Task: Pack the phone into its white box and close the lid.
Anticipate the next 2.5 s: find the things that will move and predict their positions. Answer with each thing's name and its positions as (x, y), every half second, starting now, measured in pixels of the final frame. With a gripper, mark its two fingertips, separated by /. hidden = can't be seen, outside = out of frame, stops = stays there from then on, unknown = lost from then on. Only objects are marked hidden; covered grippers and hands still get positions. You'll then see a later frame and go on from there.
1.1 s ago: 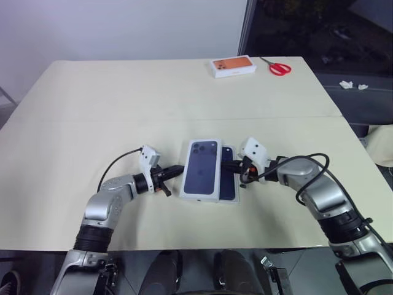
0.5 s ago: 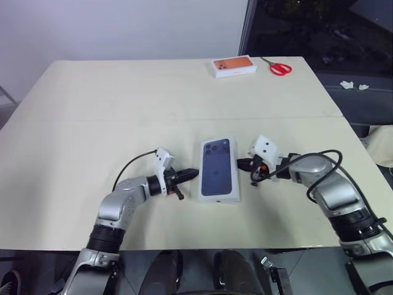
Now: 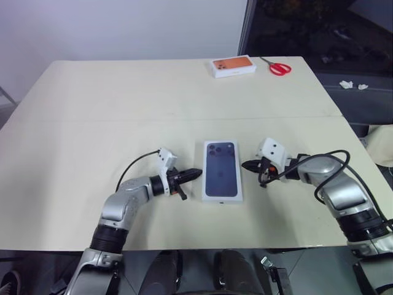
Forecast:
left gripper: (202, 171)/(201, 173) (204, 166)/(203, 168) (204, 166)/(203, 168) (204, 167)/(203, 169) (209, 172)/(208, 174) (214, 178)/(213, 180)
right gripper: (241, 164)/(242, 166) (243, 164)/(243, 166) (240, 140)/(241, 141) (232, 154)/(233, 155) (234, 160)/(235, 162) (237, 166)/(237, 168)

